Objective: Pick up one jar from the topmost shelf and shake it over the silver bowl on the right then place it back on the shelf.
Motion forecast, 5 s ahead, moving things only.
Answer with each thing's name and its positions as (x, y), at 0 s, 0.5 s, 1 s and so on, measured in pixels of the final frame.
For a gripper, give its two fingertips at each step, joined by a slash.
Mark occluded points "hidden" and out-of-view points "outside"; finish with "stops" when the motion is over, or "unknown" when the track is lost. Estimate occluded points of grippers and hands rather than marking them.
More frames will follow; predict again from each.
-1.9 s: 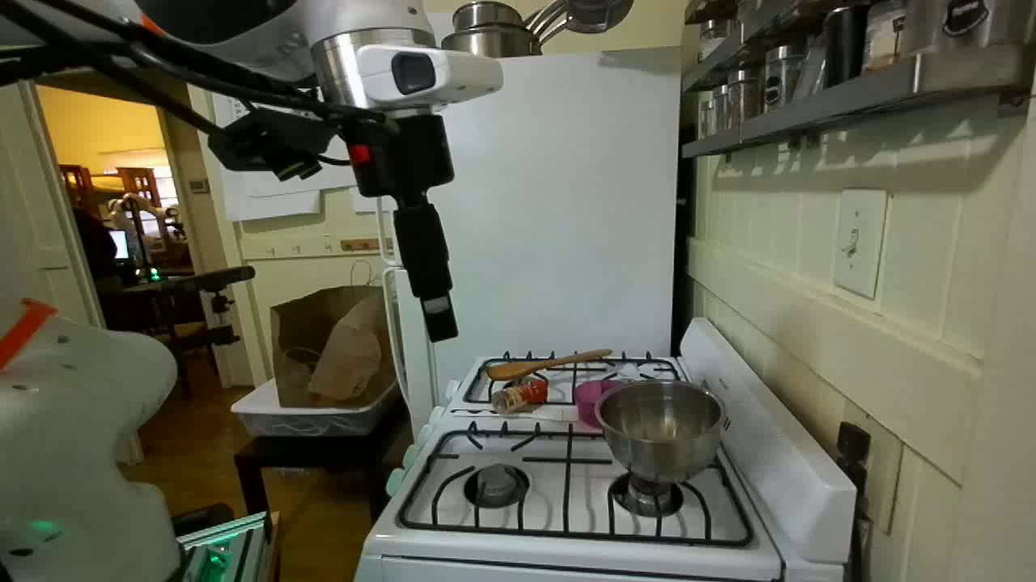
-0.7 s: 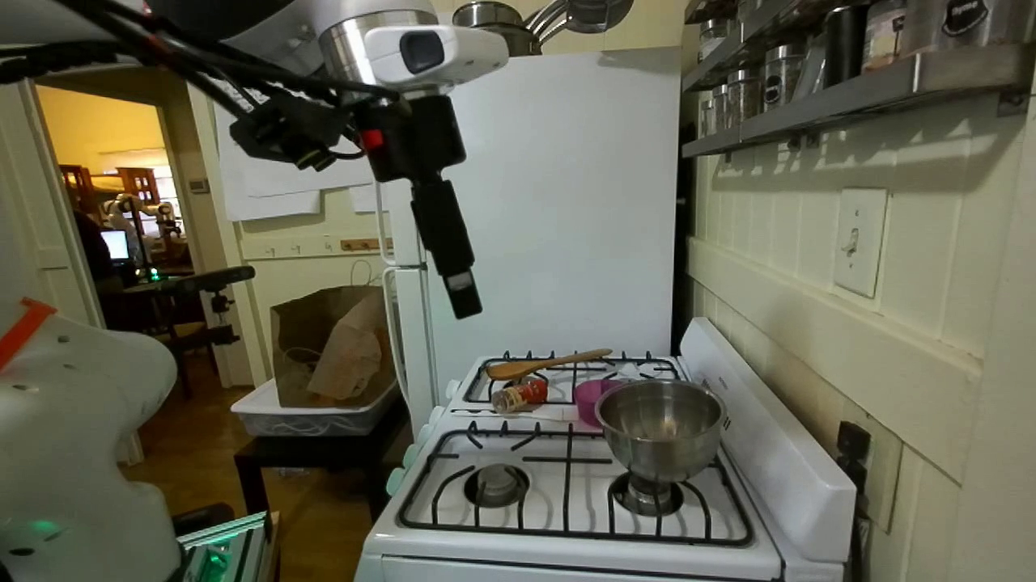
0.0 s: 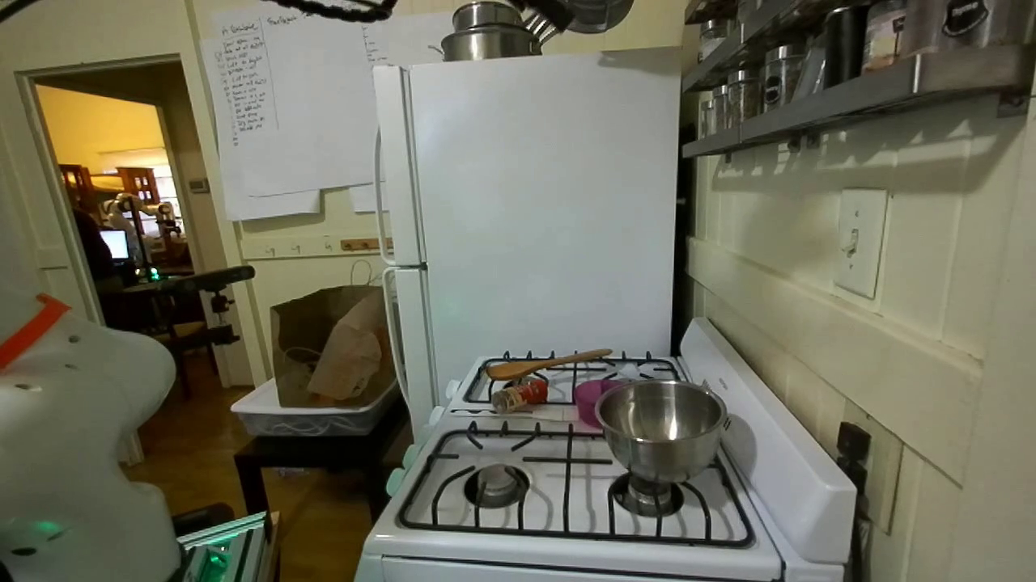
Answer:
gripper: outside/(573, 24) outside outside outside outside outside outside outside outside outside outside

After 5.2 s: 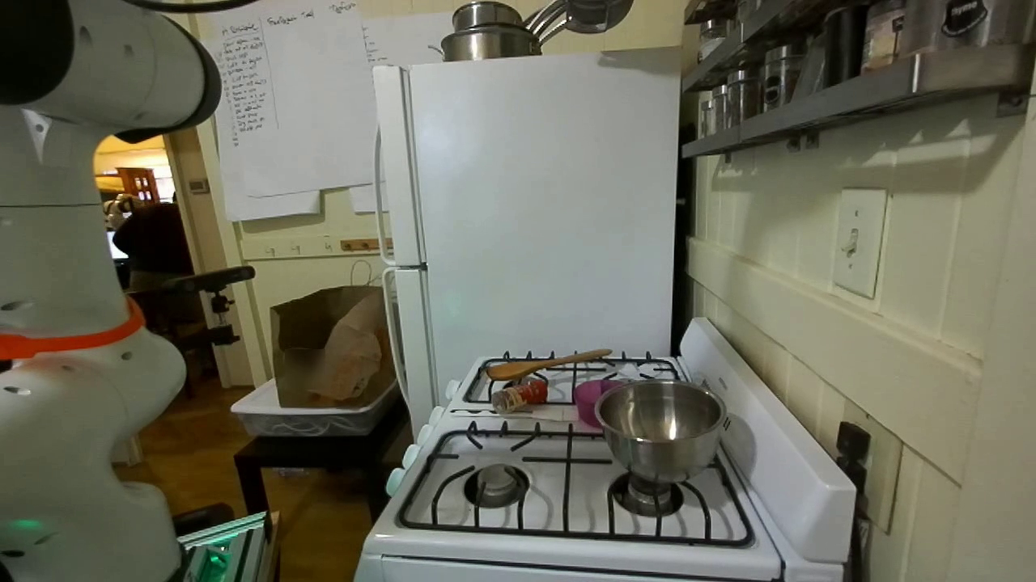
glass spice jar with metal lid: hidden hidden hidden hidden hidden hidden hidden (549, 121) (564, 163) (589, 230) hidden
gripper: outside outside outside outside outside (554, 5)/outside (534, 107)/(538, 74) (540, 143)/(553, 109) (549, 172)/(566, 138) (580, 285)/(607, 260) (575, 310)/(607, 295)

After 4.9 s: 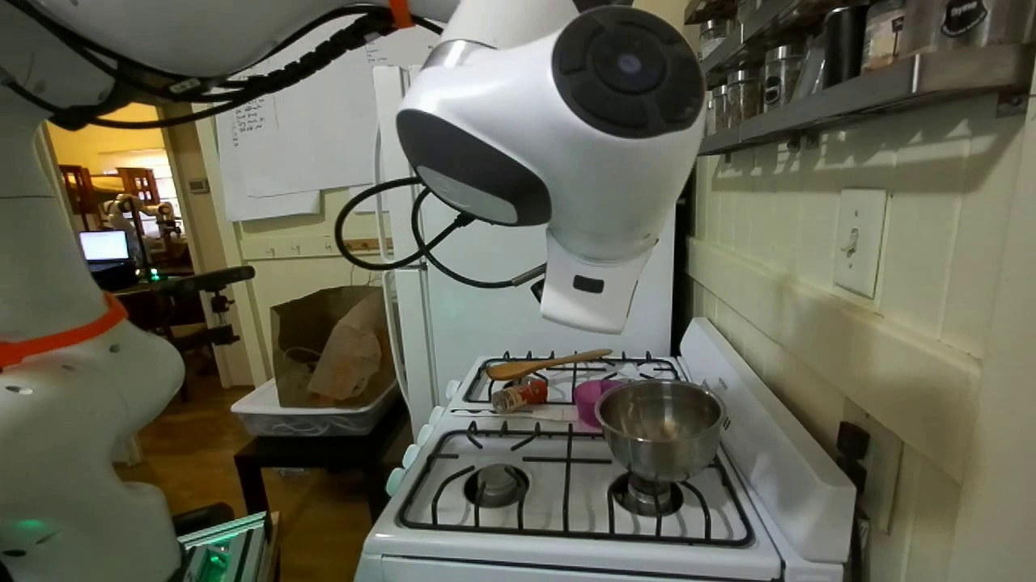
glass spice jar with metal lid: hidden hidden hidden hidden hidden hidden hidden (602, 244) (573, 229) (550, 206) (562, 189)
gripper: (572, 305)/(602, 286) (582, 284)/(615, 273) (605, 282)/(639, 273) (613, 285)/(648, 278) (617, 267)/(652, 263) (612, 230)/(647, 225) (600, 207)/(635, 200) (597, 253)/(631, 251) (555, 237)/(585, 228) (524, 213)/(550, 199) (545, 181)/(564, 166)

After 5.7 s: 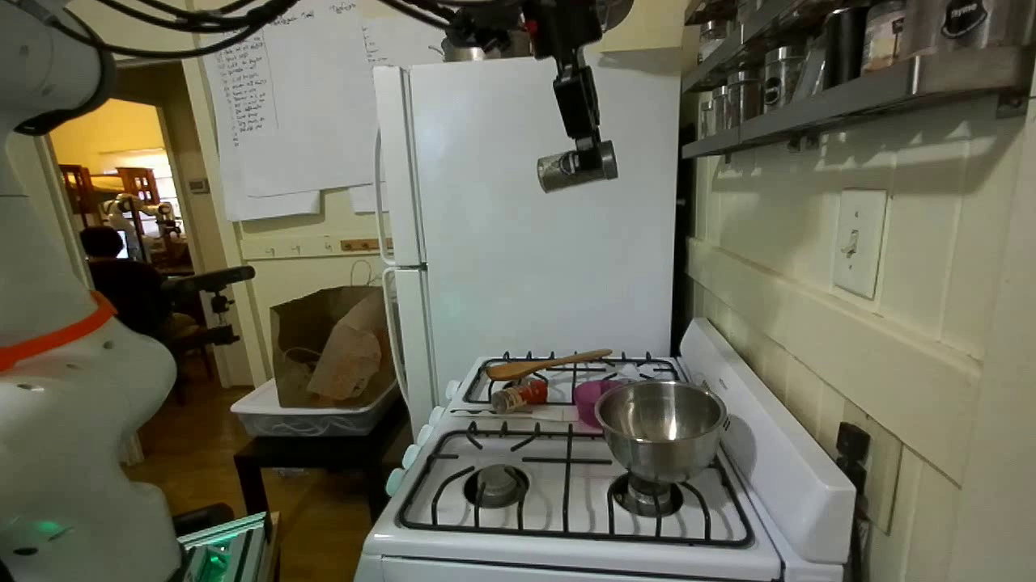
glass spice jar with metal lid: (578, 167) (579, 117) (579, 67) (638, 19) hidden hidden hidden hidden hidden hidden hidden
gripper: (593, 169)/(596, 161) (583, 74)/(583, 80) (595, 36)/(601, 50) outside outside outside outside outside outside outside outside

